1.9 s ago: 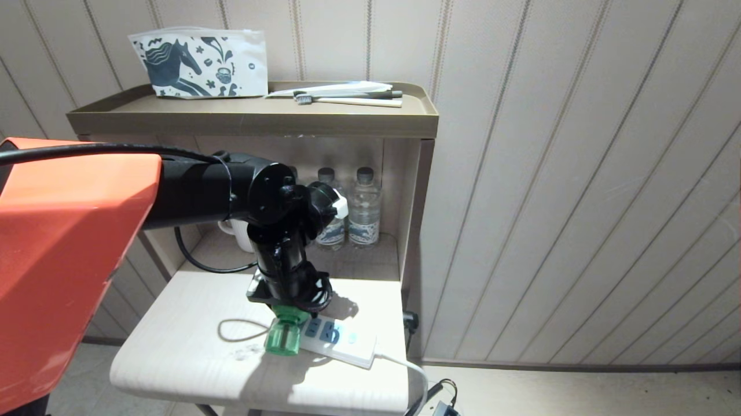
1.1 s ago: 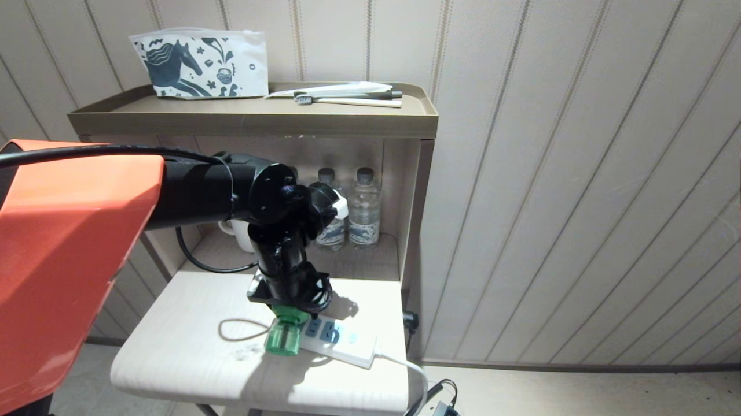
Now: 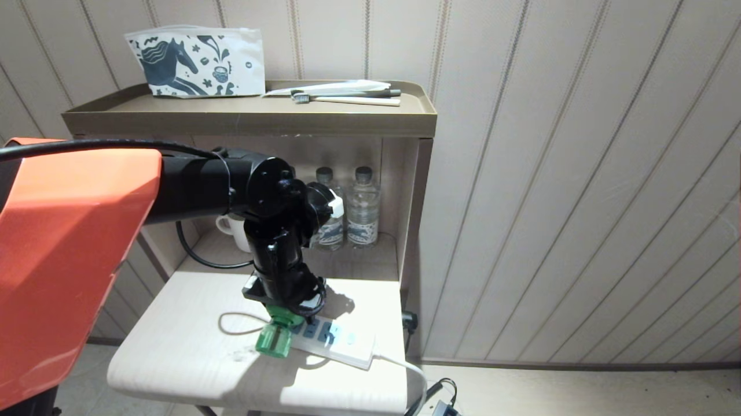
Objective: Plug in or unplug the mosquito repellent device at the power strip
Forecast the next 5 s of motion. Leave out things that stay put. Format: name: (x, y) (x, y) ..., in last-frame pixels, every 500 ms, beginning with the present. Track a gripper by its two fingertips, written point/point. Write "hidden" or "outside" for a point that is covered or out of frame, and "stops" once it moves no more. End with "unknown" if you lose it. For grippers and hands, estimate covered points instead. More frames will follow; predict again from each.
green mosquito repellent device: (279, 330) (273, 330) (270, 330) (270, 330) (269, 330) (257, 333) (245, 338) (244, 341) (247, 341) (250, 337) (252, 332)
white power strip: (324, 341) (321, 344) (318, 342) (317, 339) (316, 340) (308, 344) (297, 350) stops
left gripper: (271, 314)/(307, 325) (264, 314)/(301, 326) (263, 314)/(298, 326) (263, 314)/(298, 325) (262, 314)/(297, 325) (251, 317)/(288, 329) (238, 323)/(278, 335) (236, 325)/(277, 337) (239, 324)/(279, 337) (238, 318)/(282, 331) (236, 311)/(288, 324)

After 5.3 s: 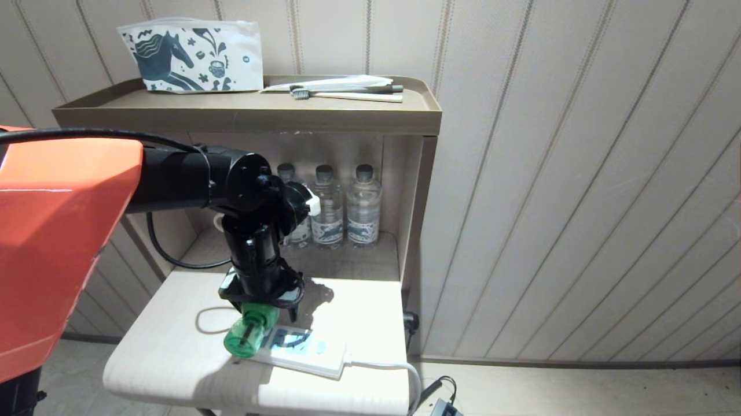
left gripper: (235, 309)/(293, 321) (228, 307)/(291, 318) (225, 305)/(291, 314) (188, 290)/(267, 303) (81, 273)/(160, 275) outside outside outside outside outside outside

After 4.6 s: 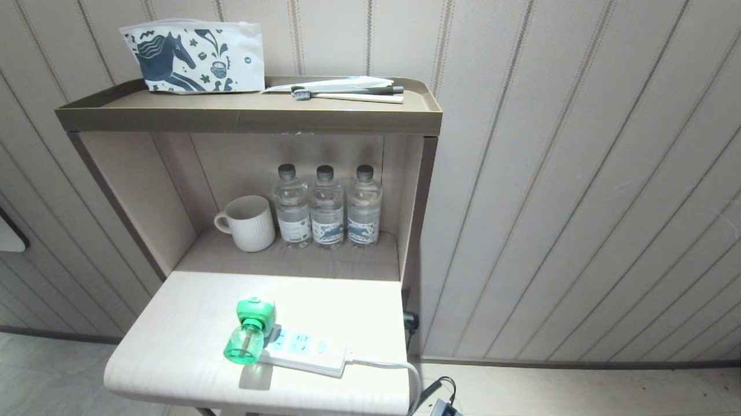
left gripper: outside outside outside outside (134, 311)/(203, 326) (168, 315)/(234, 327) (202, 319)/(265, 328) (230, 322)/(288, 328) (232, 323)/(284, 329) (235, 323)/(279, 330) (242, 325)/(284, 331)

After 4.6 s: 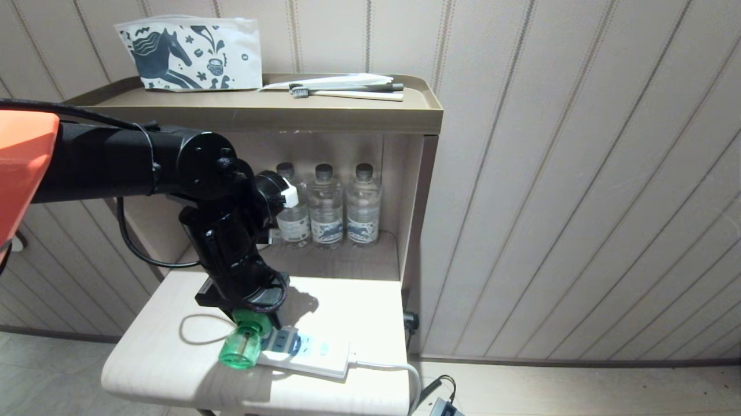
green mosquito repellent device: (245, 336) (254, 338) (263, 340) (272, 340) (280, 329) (286, 319) (281, 314) (281, 314) (281, 314) (278, 311) (268, 304)
white power strip: (296, 351) (304, 354) (312, 357) (319, 358) (323, 352) (324, 346) (318, 339) stops
left gripper: (235, 324)/(278, 330) (244, 325)/(286, 332) (252, 326)/(294, 333) (261, 325)/(301, 332) (268, 315)/(308, 320) (272, 305)/(313, 310) (267, 302)/(308, 304) (267, 302)/(308, 304) (267, 302)/(308, 304) (264, 298)/(305, 300) (253, 290)/(297, 292)
right gripper: outside outside outside (341, 330)/(342, 324) (339, 319)/(341, 314) (338, 313)/(340, 309) (339, 327)/(340, 322) (328, 329)/(331, 323) (323, 334)/(325, 329) (318, 336)/(320, 330) (316, 334)/(318, 328)

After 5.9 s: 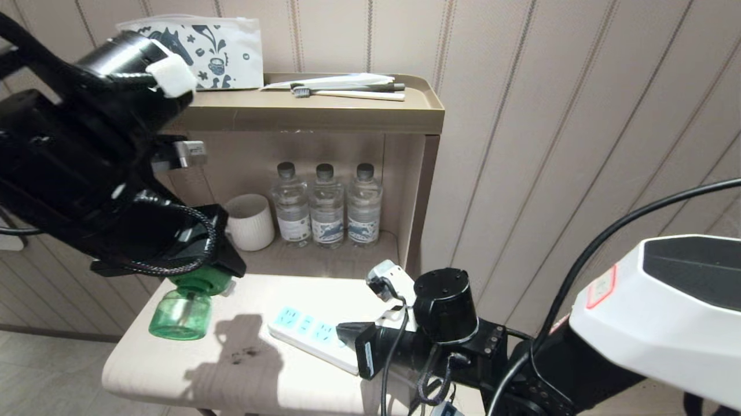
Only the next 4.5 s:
green mosquito repellent device: (192, 297) (138, 309) (85, 320) (57, 311) (70, 279) (24, 323) (10, 345) (15, 353) (67, 323) (82, 314)
left gripper: (176, 276)/(241, 274) (125, 277)/(181, 273) (74, 278)/(122, 272) (48, 264)/(90, 258) (58, 241)/(97, 235) (4, 282)/(29, 271) outside outside (56, 279)/(96, 273) (71, 272)/(112, 267)

